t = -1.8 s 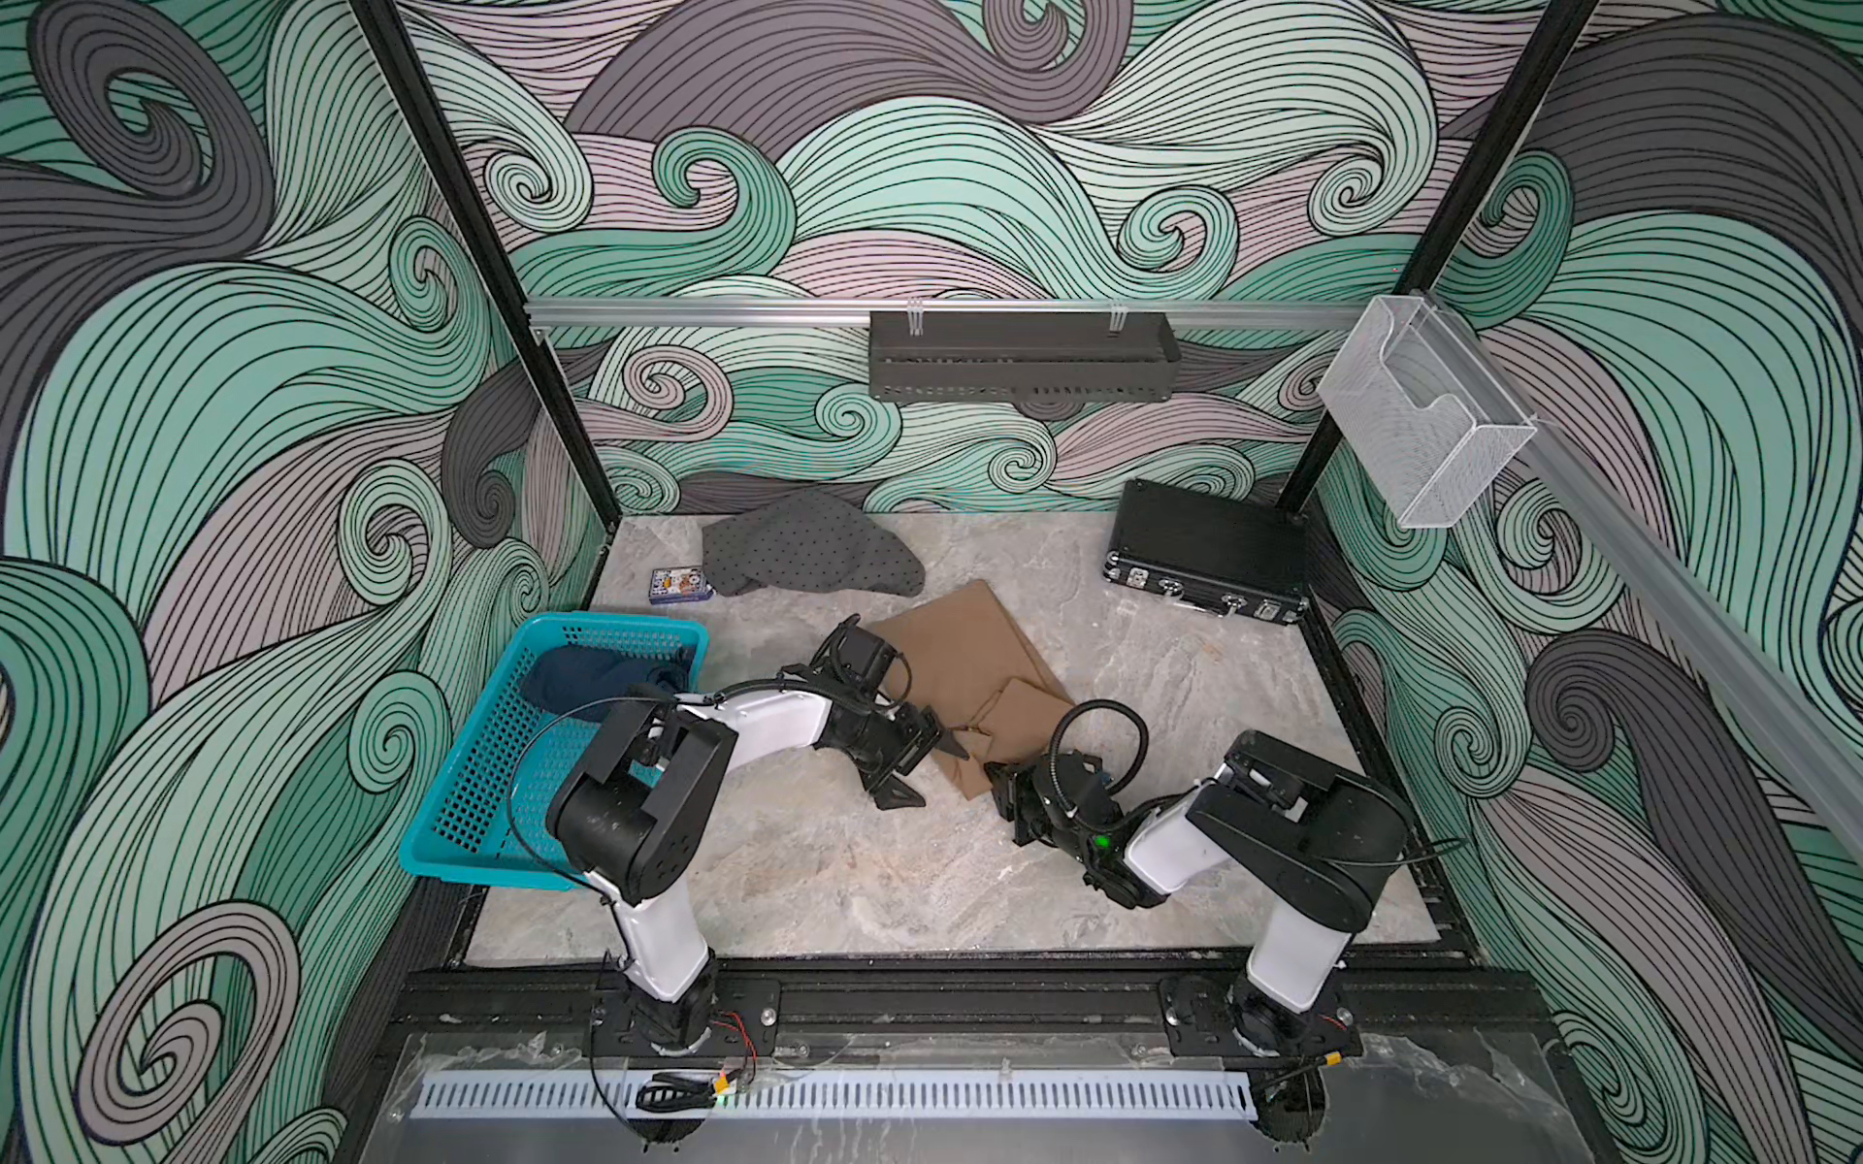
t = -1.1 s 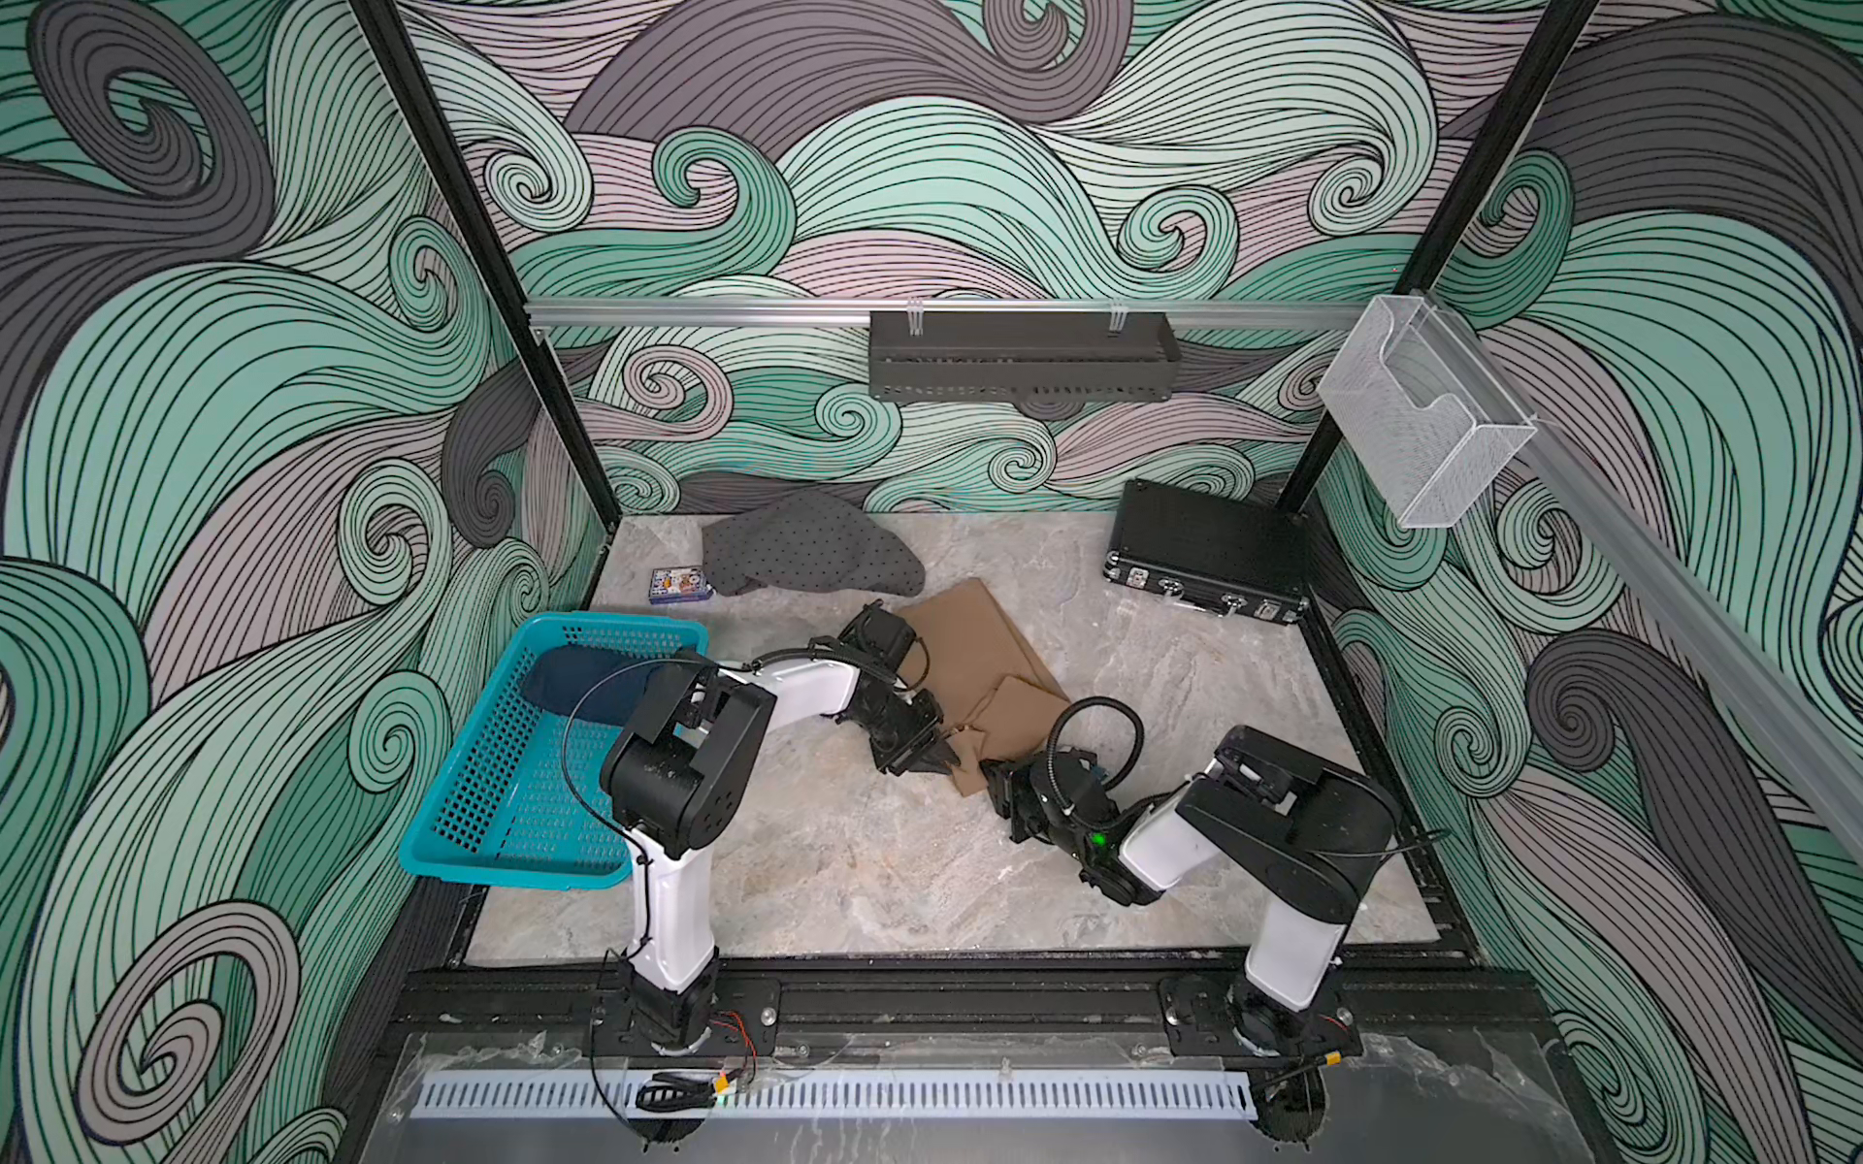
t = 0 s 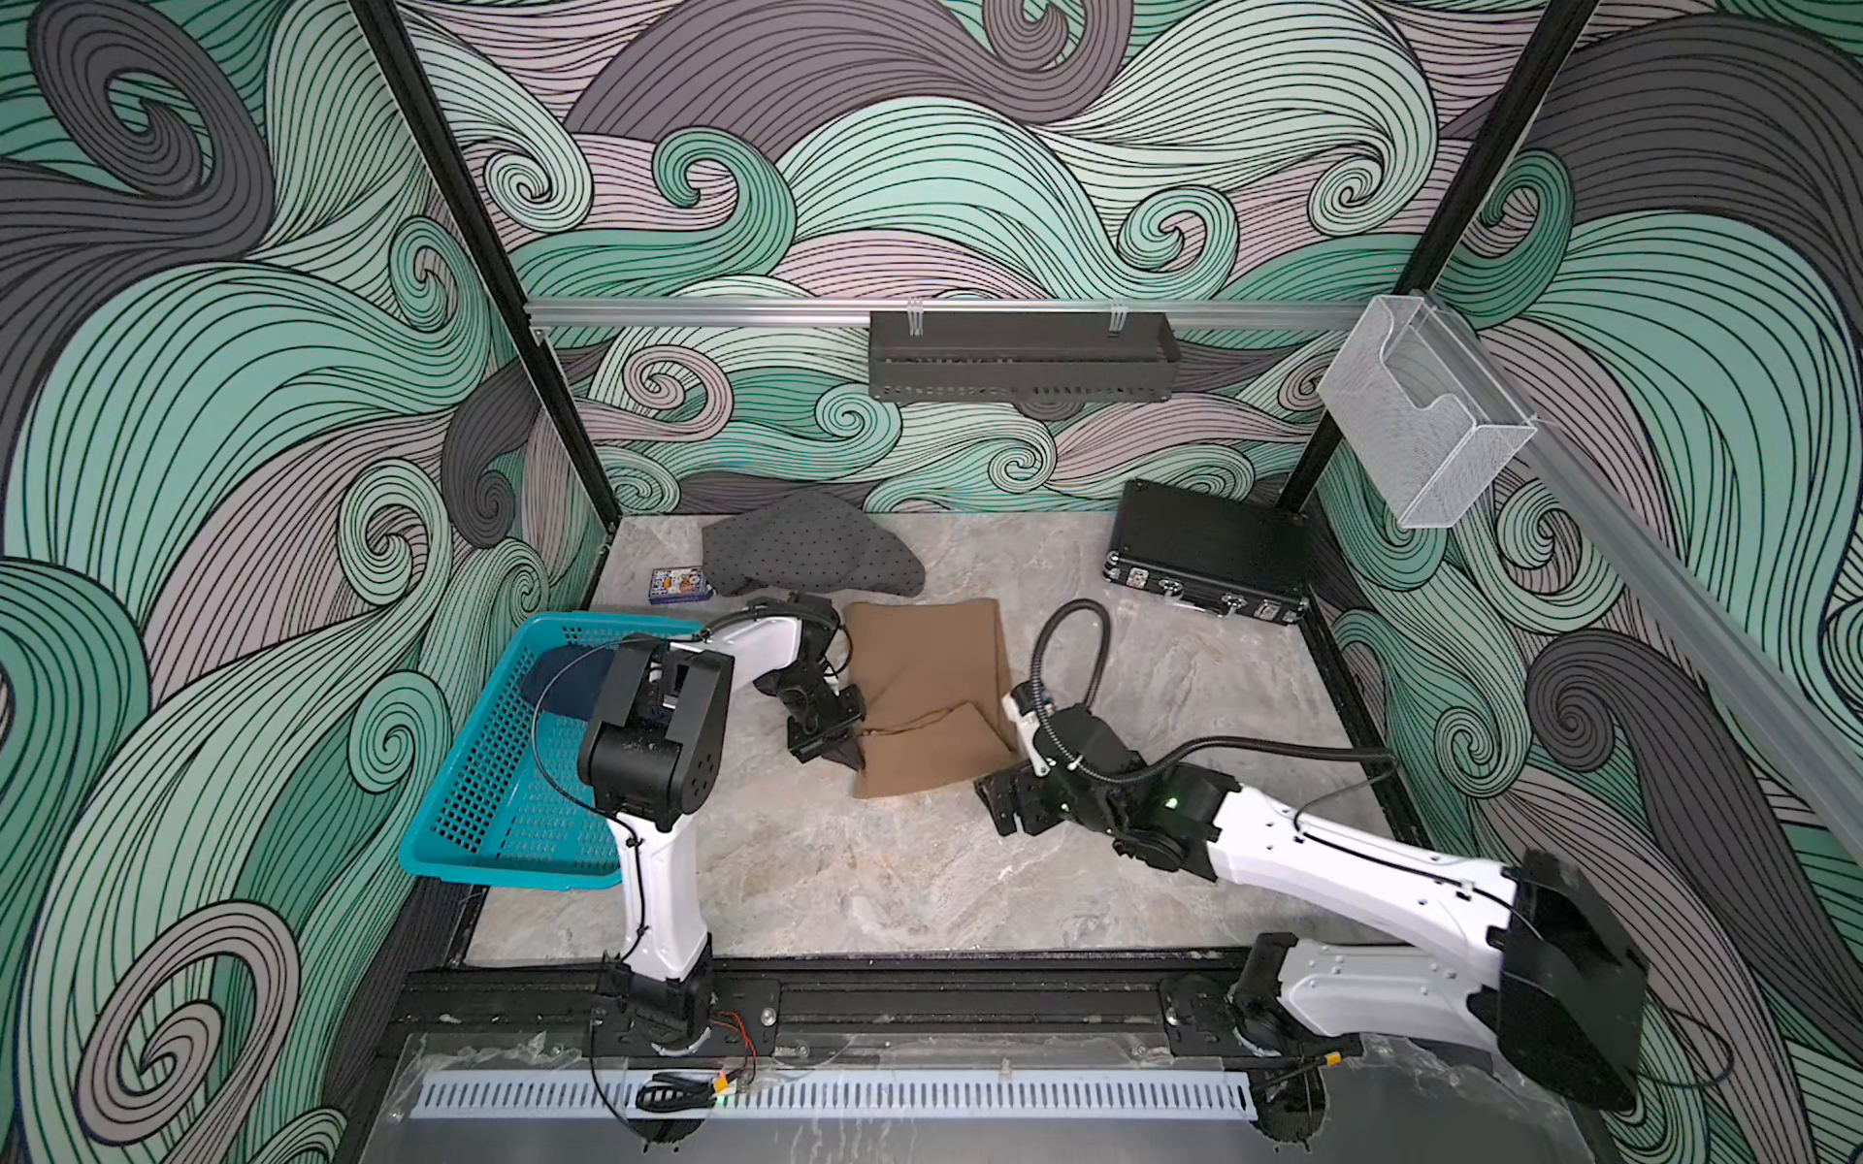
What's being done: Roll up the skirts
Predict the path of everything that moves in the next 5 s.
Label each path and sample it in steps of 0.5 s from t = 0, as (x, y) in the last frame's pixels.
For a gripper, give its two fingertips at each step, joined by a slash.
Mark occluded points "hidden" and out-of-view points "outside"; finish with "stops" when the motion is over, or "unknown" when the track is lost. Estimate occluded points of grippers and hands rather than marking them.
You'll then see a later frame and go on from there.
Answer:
brown skirt: (929, 695) (914, 701) (912, 700) (908, 711) (911, 730) stops
robot's left gripper: (860, 768)/(861, 768) (835, 776)/(836, 775) (835, 774)/(836, 773) (804, 721)/(838, 688) (808, 787)/(847, 732) (842, 776)/(847, 770) (832, 754)/(837, 752) (825, 758)/(829, 756) (830, 759)/(839, 756) (801, 719)/(850, 683) (838, 793)/(876, 757)
robot's right gripper: (977, 787)/(1038, 758) (952, 835)/(951, 769) (933, 777)/(933, 769) (911, 792)/(912, 790) (901, 796)/(902, 796) (898, 798)/(900, 798) (919, 786)/(945, 773) (856, 839)/(907, 778) (882, 801)/(885, 799) (894, 786)/(896, 787) (882, 784)/(883, 787)

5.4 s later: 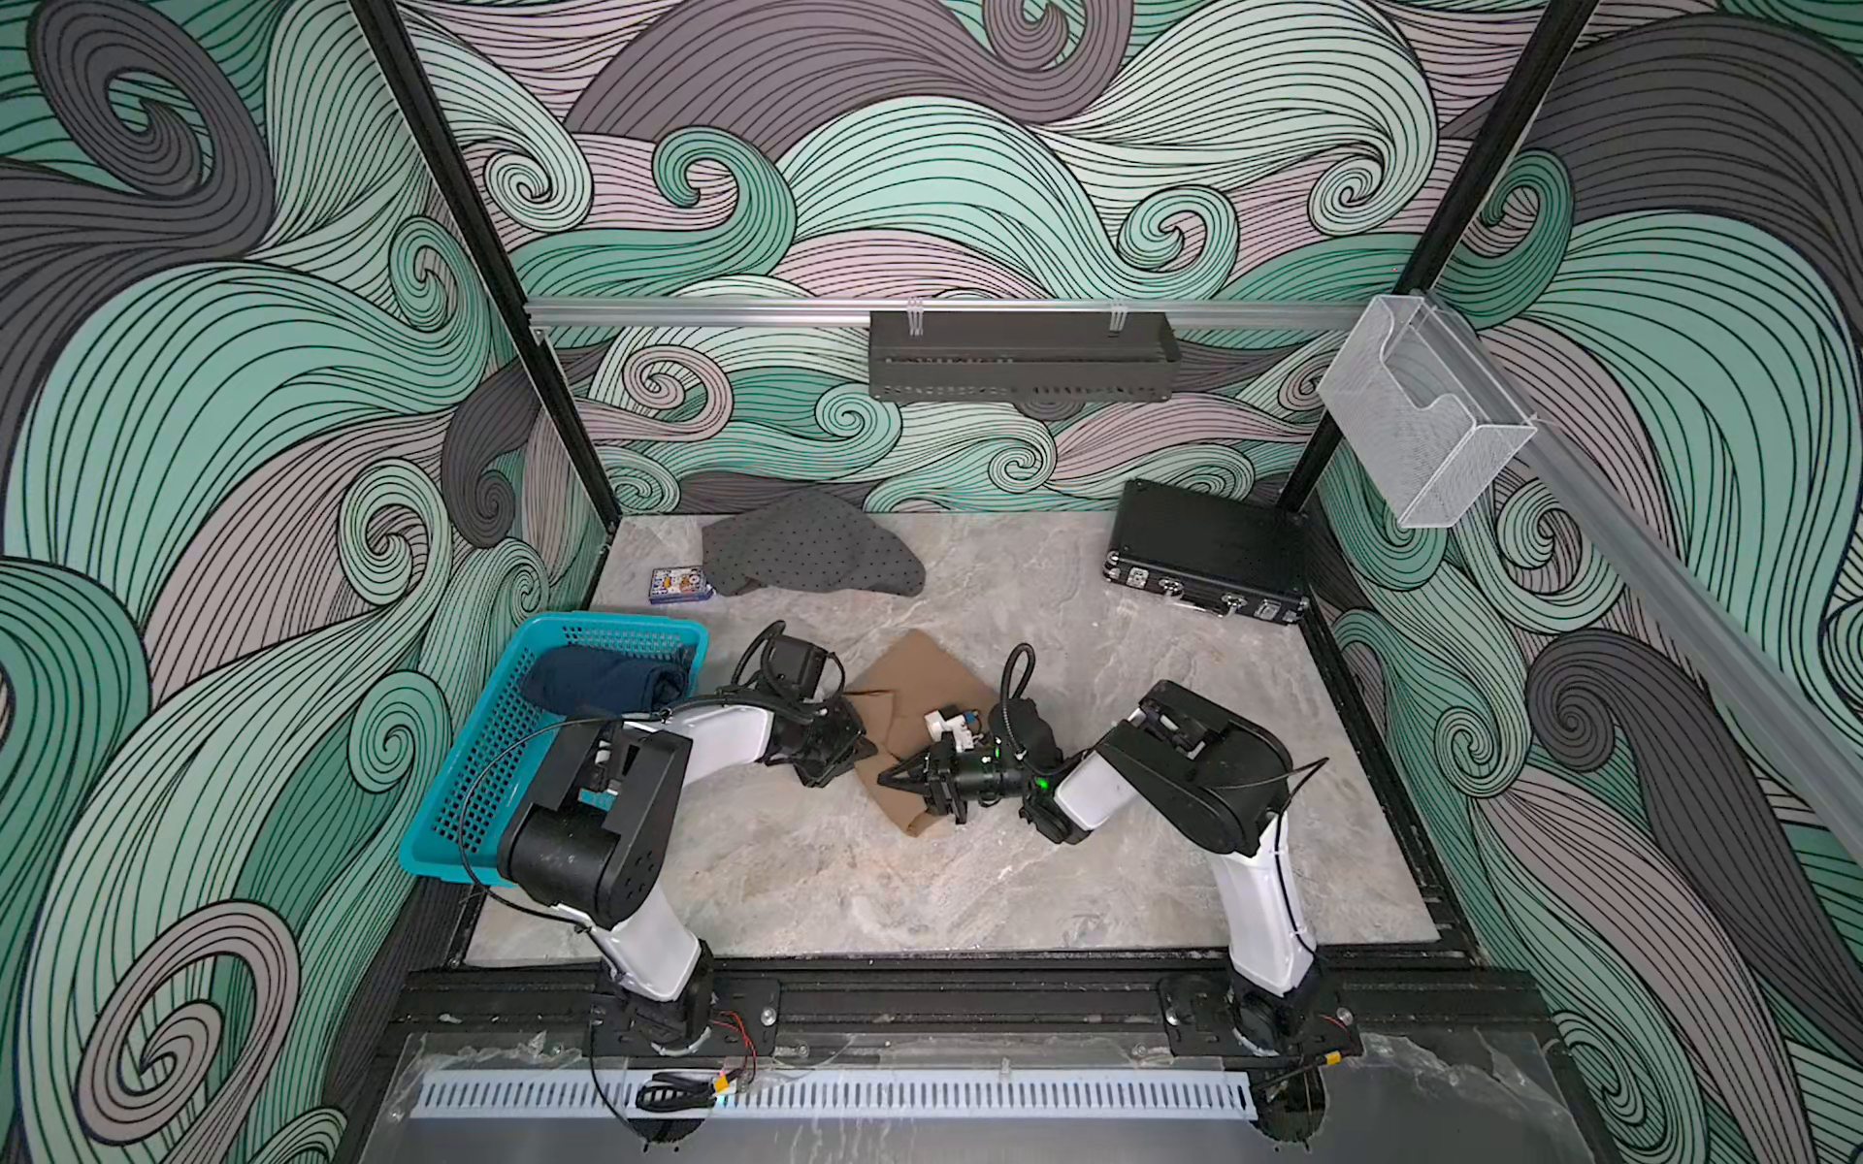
brown skirt: (920, 725) (906, 722) (894, 746) (888, 749) (890, 740) (899, 739) (910, 739) (905, 740) (882, 751) stops
robot's left gripper: (865, 755)/(868, 753) (833, 751)/(839, 747) (809, 775)/(816, 772) (803, 783)/(810, 781) (810, 759)/(835, 751) (797, 721)/(844, 695) (842, 771)/(883, 742) (869, 744)/(874, 741) (828, 748)/(834, 746) (816, 764)/(822, 763) (817, 767)/(831, 765)
robot's right gripper: (879, 779)/(883, 788) (905, 775)/(938, 756) (844, 857)/(876, 788) (812, 845)/(833, 797) (868, 792)/(872, 789) (902, 793)/(905, 793) (904, 789)/(905, 791) (907, 777)/(910, 783) (914, 795)/(942, 771) (833, 875)/(853, 806) (854, 808)/(856, 803)

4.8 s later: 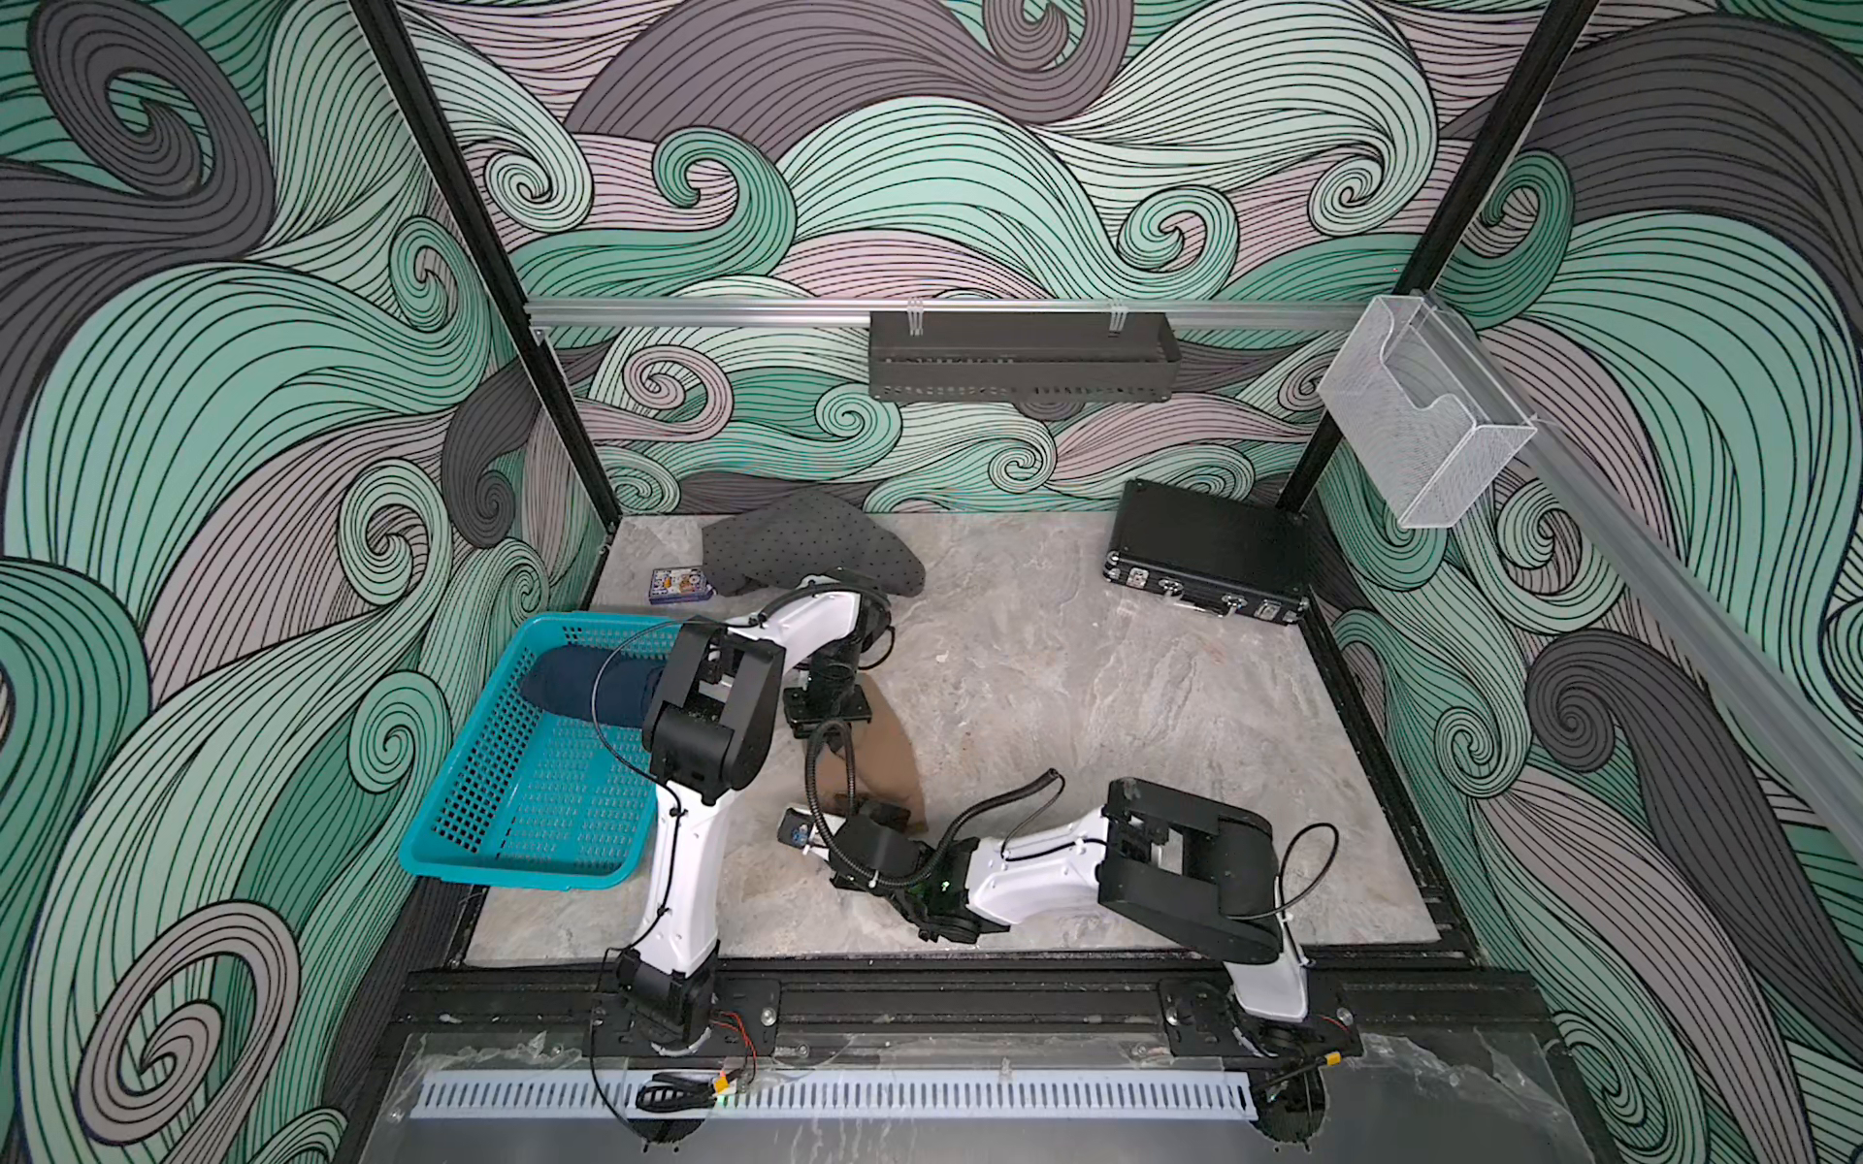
brown skirt: (865, 762) (885, 745) (905, 727) (905, 727) (902, 727) (909, 727) (909, 726) (884, 686) (799, 635) (677, 658) (639, 704)
robot's left gripper: (816, 766)/(823, 765) (824, 723)/(867, 710) (829, 755)/(871, 733) (868, 758)/(902, 732) (866, 756)/(898, 728) (889, 743)/(917, 717) (898, 732)/(902, 728) (868, 698)/(872, 694) (783, 581)/(788, 576) (658, 651)/(659, 644) (624, 692)/(622, 685)
robot's right gripper: (831, 821)/(841, 797) (906, 793)/(910, 790) (929, 771)/(932, 773) (924, 770)/(927, 772) (928, 770)/(931, 772) (927, 770)/(929, 773) (942, 761)/(946, 765) (988, 761)/(1003, 779) (998, 745)/(1017, 752) (985, 782)/(1008, 779) (974, 798)/(996, 792)

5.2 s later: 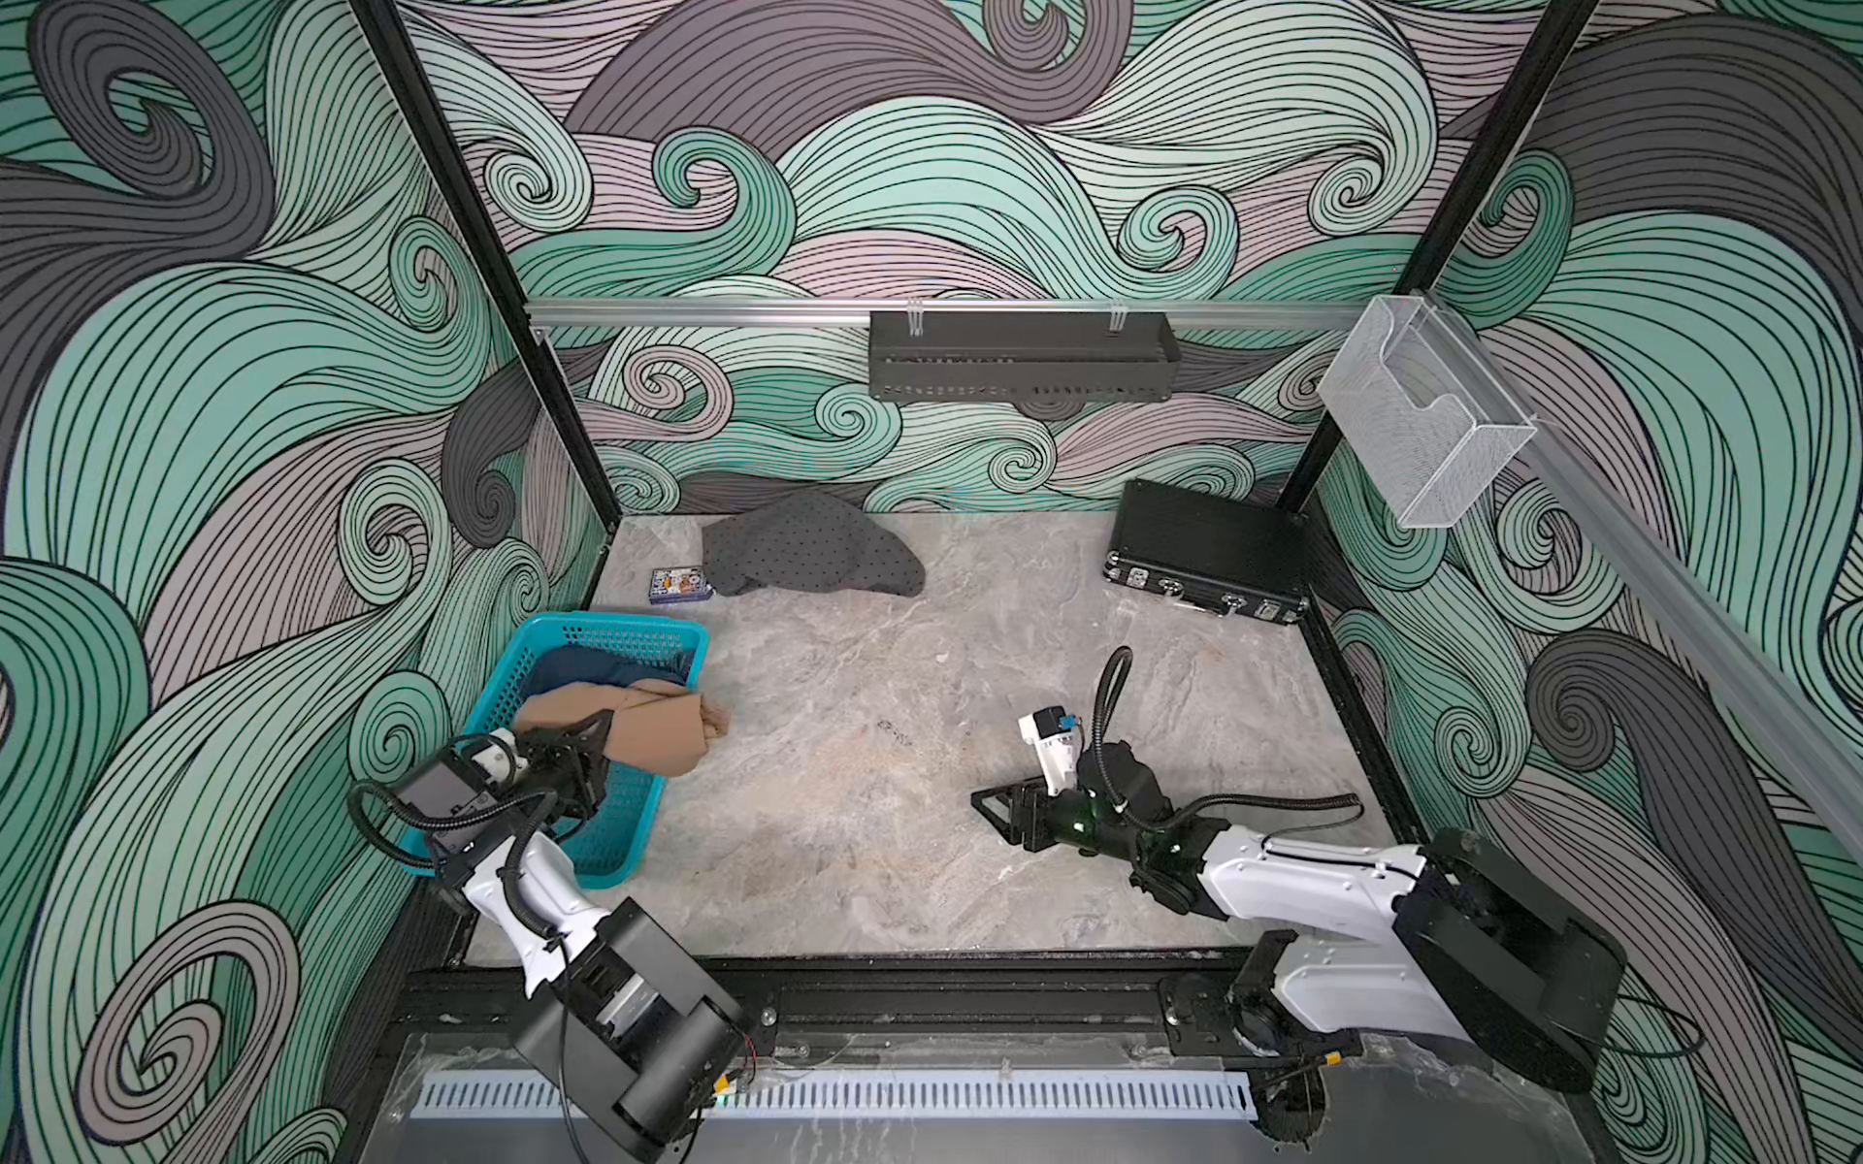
brown skirt: (623, 722) (608, 745) (605, 757) stops
grey dotted skirt: (809, 547) (809, 547) (809, 547) (809, 547) (809, 547) (809, 547) (809, 547) (810, 547) (826, 555) (926, 643) (1055, 807)
robot's left gripper: (612, 723)/(610, 717) (593, 746)/(592, 739) (607, 760)/(609, 752) (604, 765)/(607, 755) (588, 764)/(610, 708) (542, 770)/(578, 695) (635, 665)/(686, 602) (797, 579)/(851, 544) (787, 573)/(806, 561) (905, 654)/(909, 652) (871, 703)/(925, 683)
robot's right gripper: (972, 799)/(995, 793) (973, 798)/(996, 792) (976, 795)/(999, 789) (982, 790)/(1006, 785) (985, 787)/(1009, 781) (997, 777)/(1024, 771) (1057, 745)/(1092, 750) (1068, 732)/(1103, 743) (1053, 717)/(1094, 731) (1080, 689)/(1125, 703) (1069, 738)/(1116, 747)

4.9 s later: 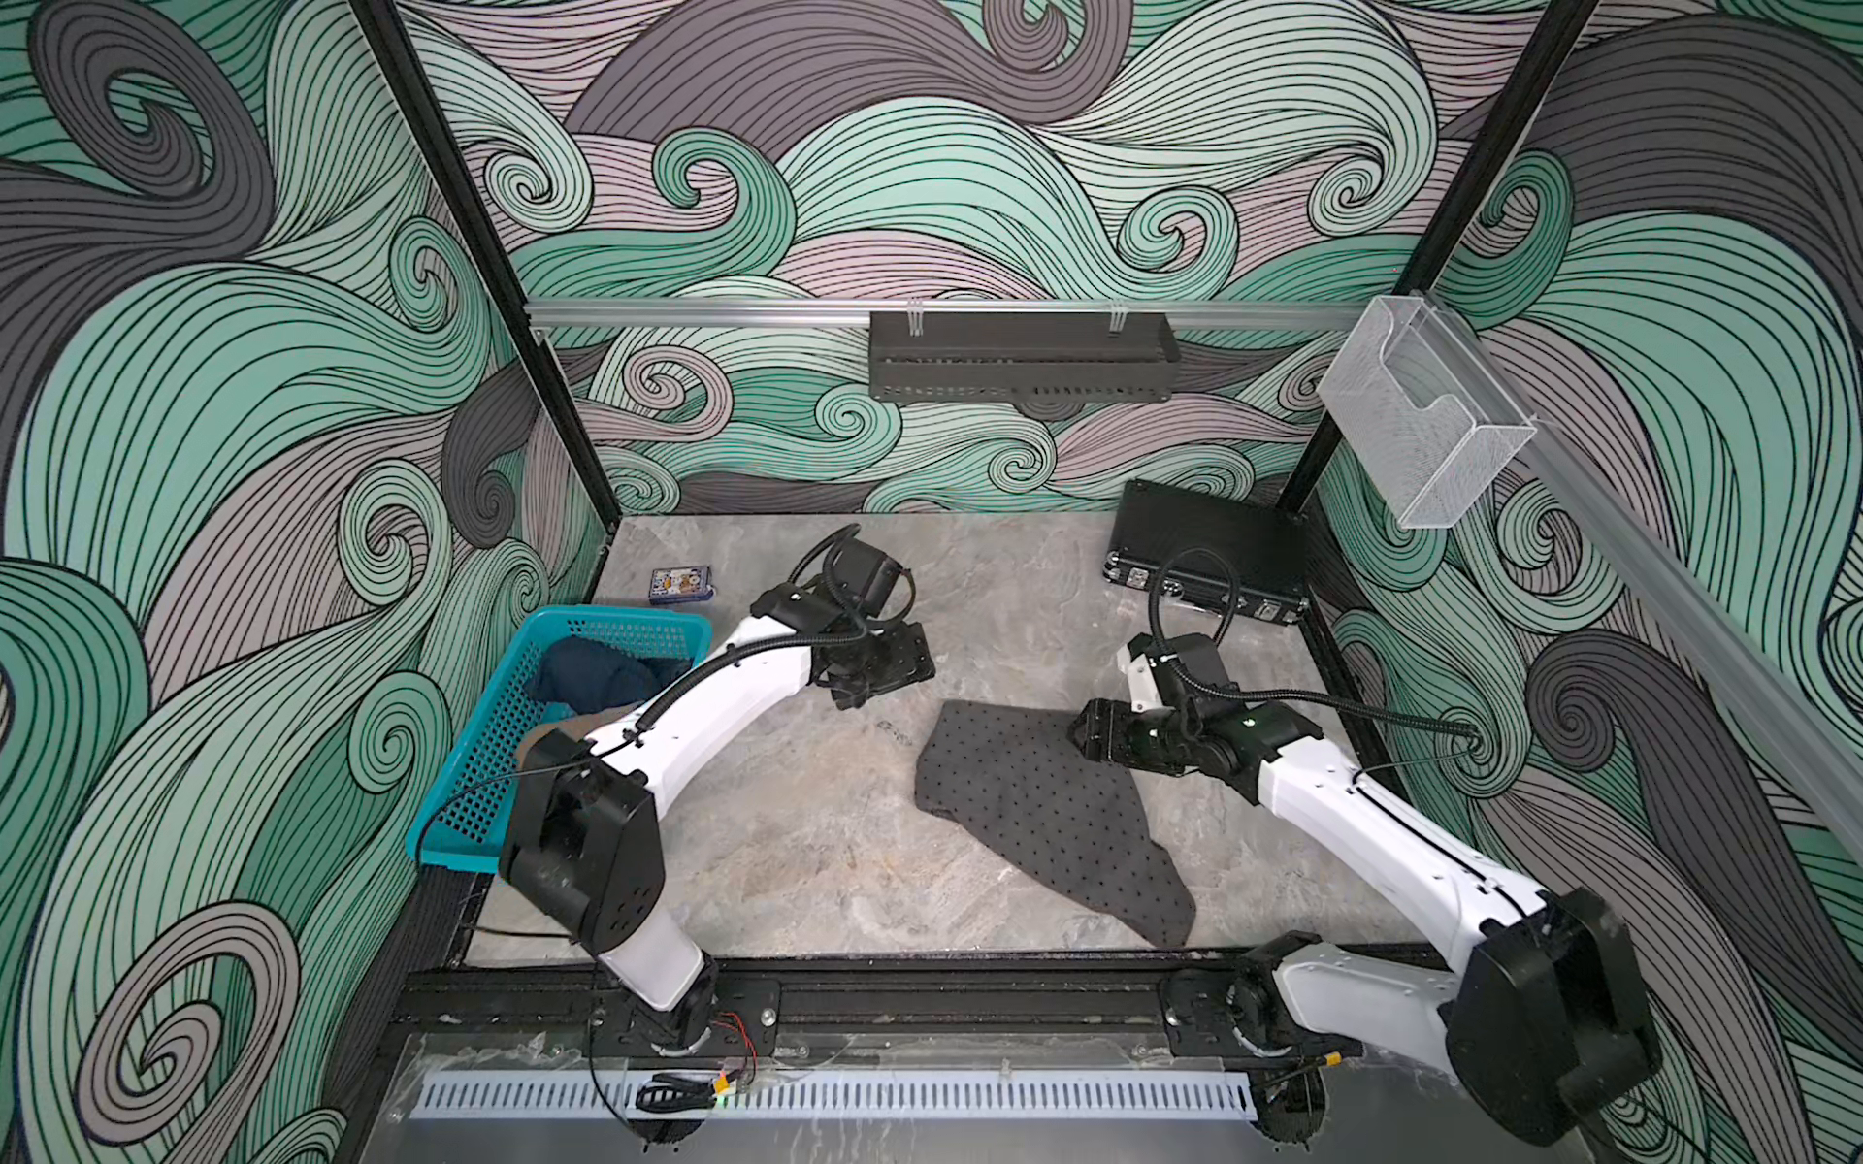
grey dotted skirt: (1054, 806) (1058, 805) (1049, 766) (1025, 463) (998, 660) (998, 661) (1009, 655) (1020, 650) (1040, 665) (1045, 674) (1019, 687)
robot's left gripper: (879, 690)/(933, 670) (931, 726)/(969, 710) (979, 662)/(981, 661) (892, 440)/(927, 447) (810, 777)/(866, 749) (916, 721)/(963, 708) (939, 764)/(978, 783) (989, 744)/(992, 745) (1080, 758)/(1110, 759) (1088, 769)/(1090, 769) (950, 746)/(952, 746)
robot's right gripper: (1069, 732)/(1115, 742) (1093, 738)/(1133, 754) (1094, 704)/(1096, 705) (1105, 512)/(1117, 513) (1111, 742)/(1158, 769) (1075, 689)/(1104, 703) (1099, 736)/(1136, 758) (1098, 747)/(1116, 761) (1136, 749)/(1162, 776) (1127, 767)/(1153, 792) (1077, 770)/(1102, 784)

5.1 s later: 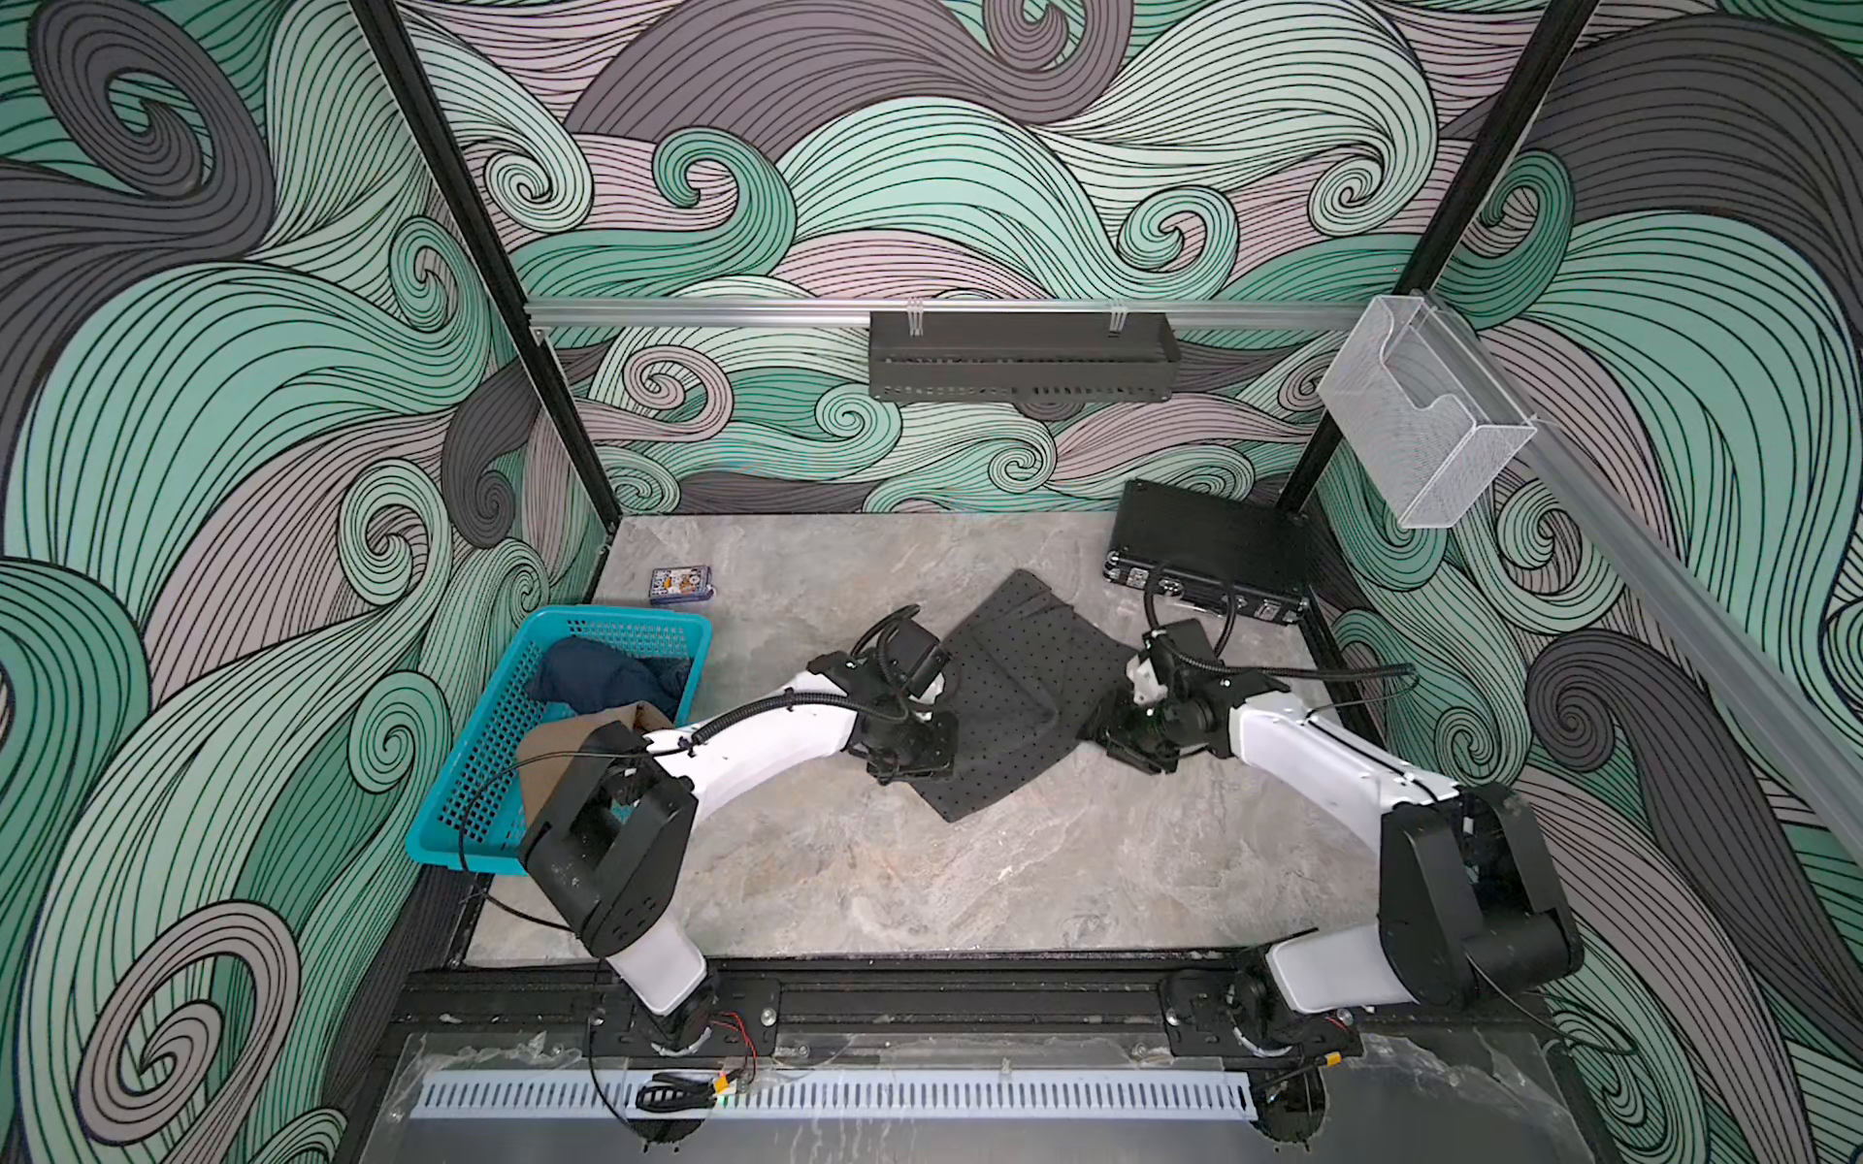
robot's left gripper: (947, 772)/(948, 772) (938, 798)/(940, 798) (933, 801)/(935, 801) (910, 764)/(911, 764) (897, 723)/(898, 723) (877, 623)/(878, 623) (891, 800)/(893, 800) (918, 806)/(929, 803) (886, 764)/(922, 747) (891, 817)/(918, 800) (906, 786)/(908, 785)
robot's right gripper: (1079, 735)/(1107, 751) (981, 631)/(1013, 639) (984, 645)/(1002, 647) (1000, 611)/(1002, 611) (1116, 603)/(1117, 604) (1088, 504)/(1089, 505) (1103, 675)/(1104, 676) (1132, 709)/(1143, 720) (1146, 707)/(1172, 734) (1135, 687)/(1154, 704) (1150, 691)/(1152, 693)

